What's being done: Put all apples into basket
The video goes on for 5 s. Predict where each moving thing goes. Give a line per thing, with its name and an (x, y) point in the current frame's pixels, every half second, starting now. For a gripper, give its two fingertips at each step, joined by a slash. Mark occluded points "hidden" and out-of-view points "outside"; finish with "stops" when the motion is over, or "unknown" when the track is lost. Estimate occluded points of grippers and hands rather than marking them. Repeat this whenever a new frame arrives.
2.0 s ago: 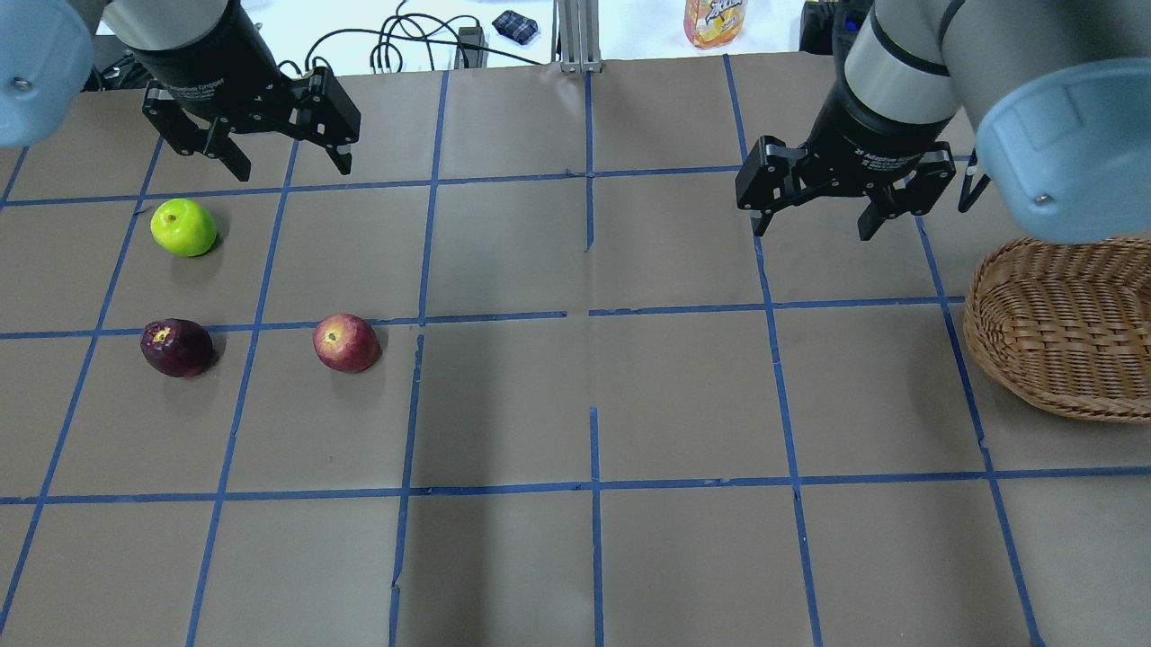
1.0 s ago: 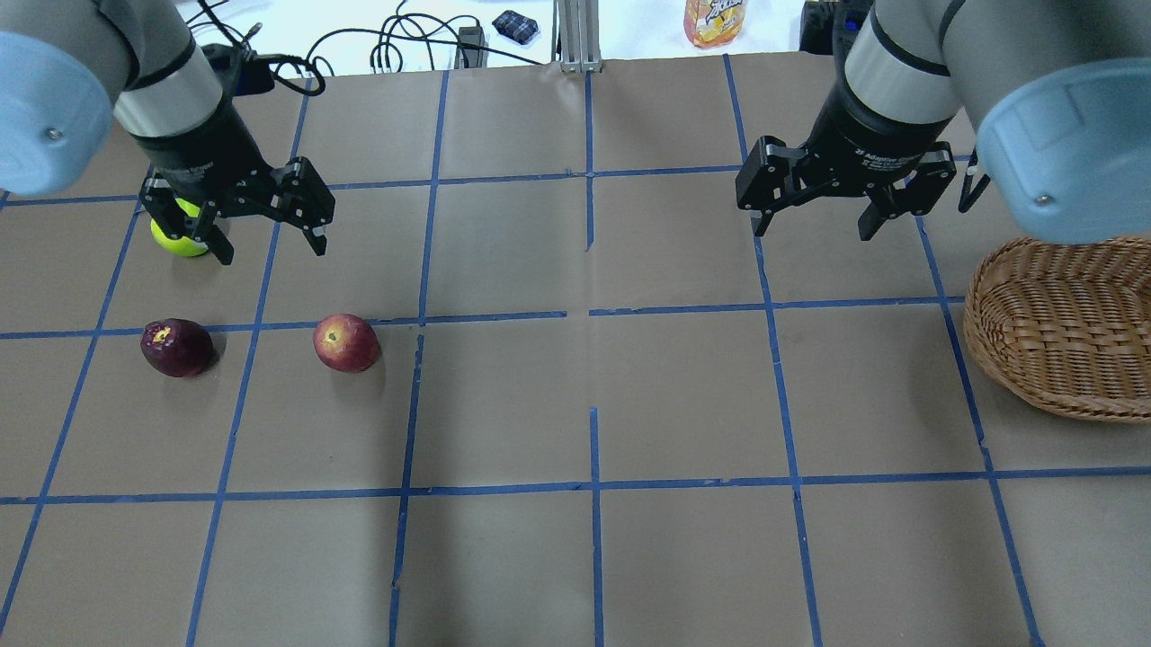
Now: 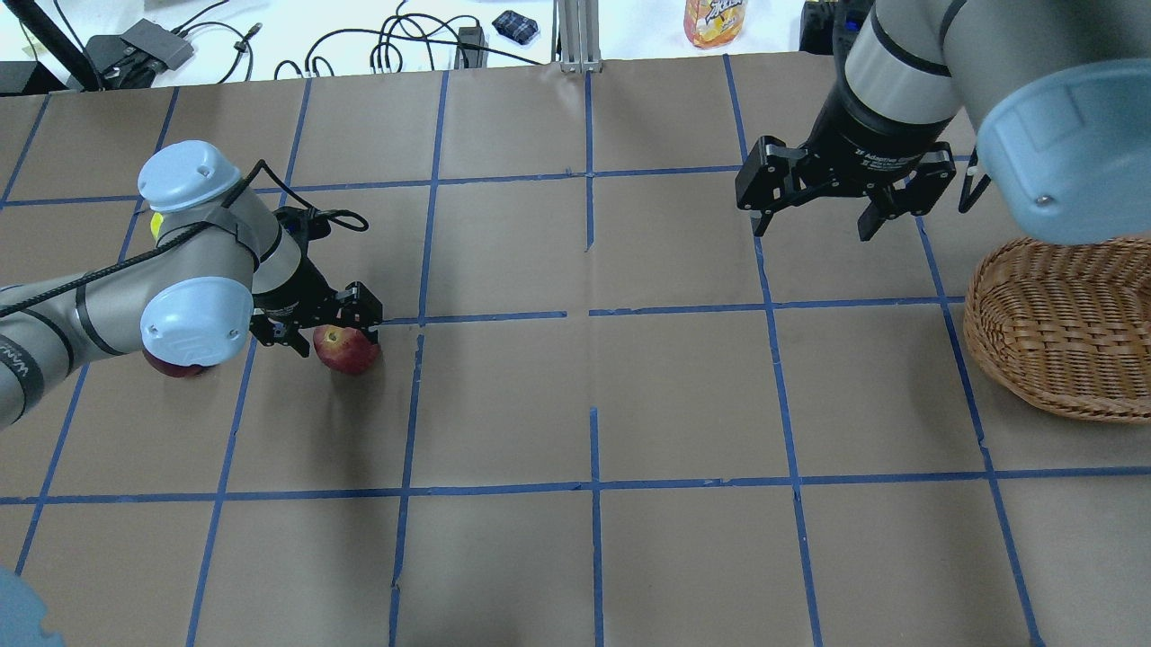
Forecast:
red apple: (347, 343) (350, 345) (360, 328) (523, 289) (595, 285) (591, 288) (581, 280) (581, 280) (581, 280) (576, 283) (614, 247)
robot's left gripper: (311, 350)/(373, 338) (321, 347)/(379, 335) (340, 332)/(389, 319) (502, 296)/(551, 278) (573, 289)/(622, 275) (551, 280)/(610, 266) (434, 239)/(499, 222) (205, 264)/(275, 252) (108, 336)/(172, 326) (122, 345)/(182, 335) (119, 334)/(180, 324)
robot's right gripper: (759, 229)/(855, 233) (759, 229)/(855, 233) (759, 229)/(855, 233) (759, 229)/(855, 233) (756, 229)/(852, 235) (754, 225)/(849, 230) (717, 208)/(799, 207) (597, 240)/(666, 242) (548, 267)/(610, 269) (543, 277)/(601, 277) (575, 242)/(628, 243)

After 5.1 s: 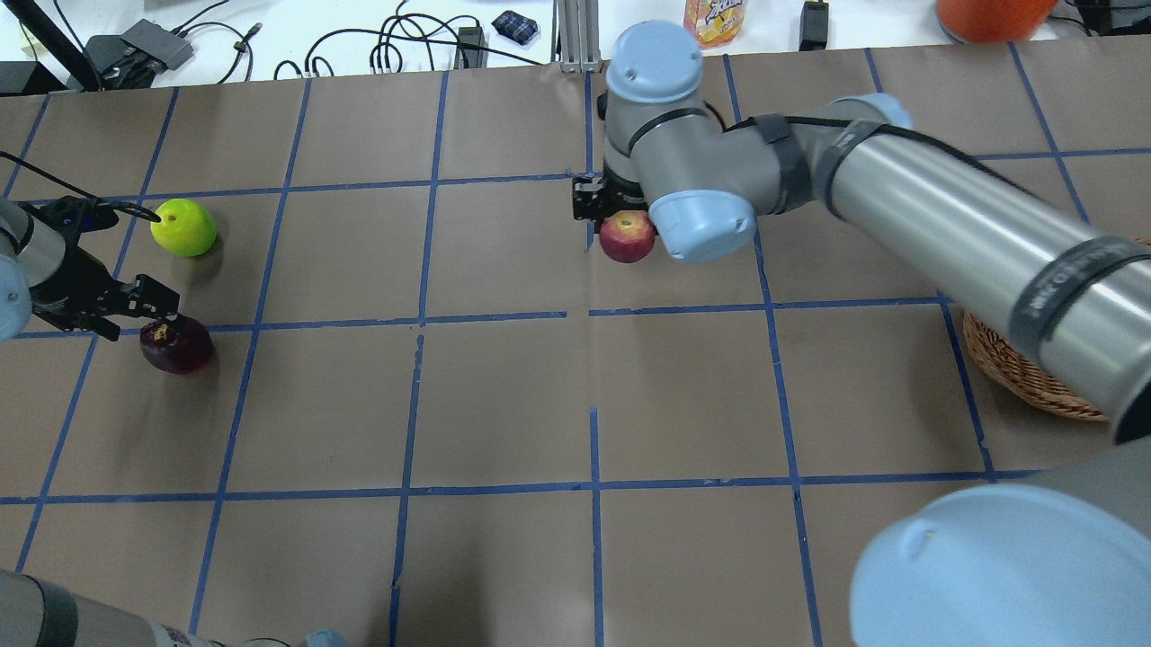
red apple: (628, 234) (821, 226) (1018, 256) (1120, 292) (1147, 315) (1147, 315) (1147, 315) hidden hidden hidden hidden
dark purple apple: (176, 345) (176, 345) (175, 344) (222, 322) (373, 285) (532, 279) (577, 279) (581, 280) stops
robot's left gripper: (121, 334)/(181, 325) (134, 344)/(192, 334) (147, 347)/(202, 338) (165, 329)/(213, 321) (357, 286)/(407, 267) (514, 279)/(561, 259) (555, 284)/(602, 263) (481, 237)/(539, 208) (217, 210)/(278, 194) (135, 196)/(194, 191) (140, 203)/(195, 201)
robot's right gripper: (601, 227)/(655, 229) (788, 218)/(847, 214) (995, 256)/(1051, 242) (1114, 302)/outside (1140, 319)/outside (1126, 300)/outside (966, 254)/(1028, 238) (809, 258)/(875, 255) (657, 260)/(724, 265) (573, 252)/(638, 257) (559, 275)/(621, 278)

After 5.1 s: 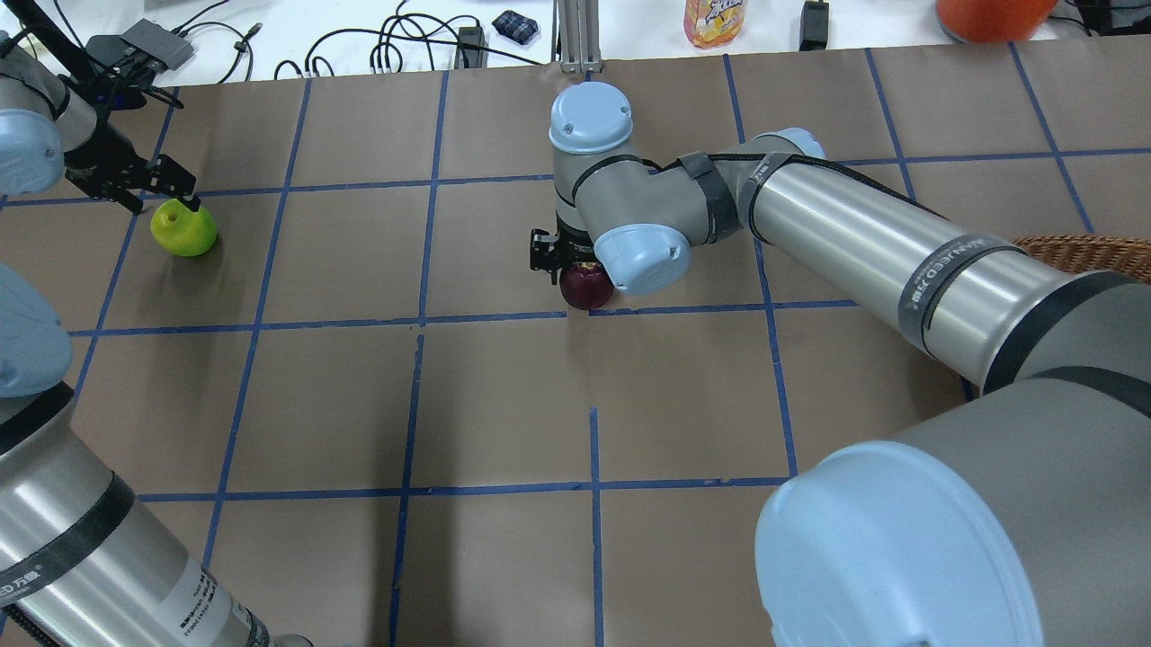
dark purple apple: (586, 282) (596, 266) (728, 214) (951, 254) (1091, 291) (1113, 308) (1099, 318) (1092, 323) hidden hidden hidden
green apple: (183, 226) (182, 226) (179, 222) (271, 197) (463, 216) (537, 241) (566, 264) (581, 276) stops
robot's left gripper: (142, 209)/(195, 207) (157, 229)/(208, 225) (159, 227)/(206, 223) (242, 198)/(292, 193) (447, 219)/(500, 206) (541, 260)/(594, 243) (553, 285)/(604, 267) (536, 270)/(596, 252) (407, 223)/(475, 211) (272, 197)/(357, 189) (232, 198)/(326, 189)
robot's right gripper: (556, 278)/(617, 281) (565, 270)/(617, 270) (699, 216)/(756, 212) (923, 259)/(979, 246) (1081, 301)/(1132, 280) (1094, 320)/(1148, 295) (1064, 285)/(1124, 261) (898, 251)/(964, 237) (719, 233)/(788, 230) (573, 245)/(638, 247) (553, 273)/(615, 273)

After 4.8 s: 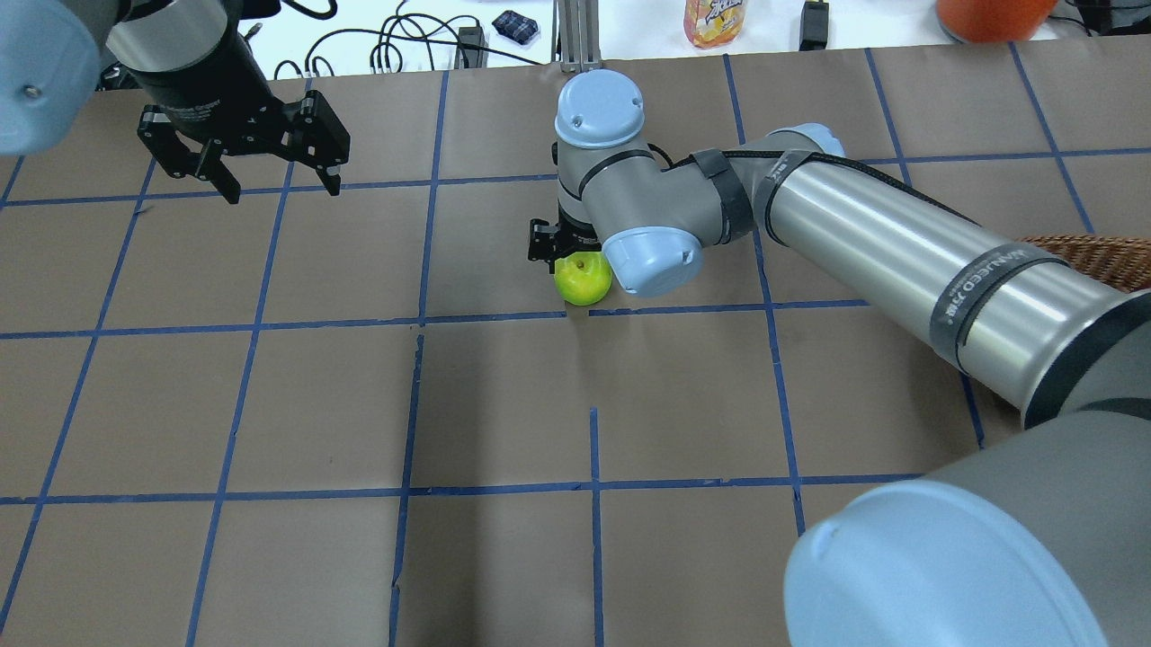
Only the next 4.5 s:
green apple: (583, 275) (585, 276) (603, 255) (746, 270) (888, 285) (1031, 300) (1030, 289) stops
robot's left gripper: (242, 197)/(334, 189) (213, 188)/(311, 182) (207, 188)/(306, 184) (197, 180)/(298, 175) (236, 195)/(330, 188) (235, 193)/(330, 187) (213, 186)/(310, 184) (223, 191)/(318, 192) (207, 183)/(306, 184) (203, 182)/(303, 184)
robot's right gripper: (554, 267)/(618, 267) (554, 277)/(614, 276) (575, 251)/(633, 251) (746, 227)/(813, 224) (947, 273)/(1012, 258) (1010, 310)/(1068, 295) (1019, 303)/(1087, 284) (1033, 256)/(1111, 239) (936, 196)/(1033, 195) (818, 159)/(918, 161)

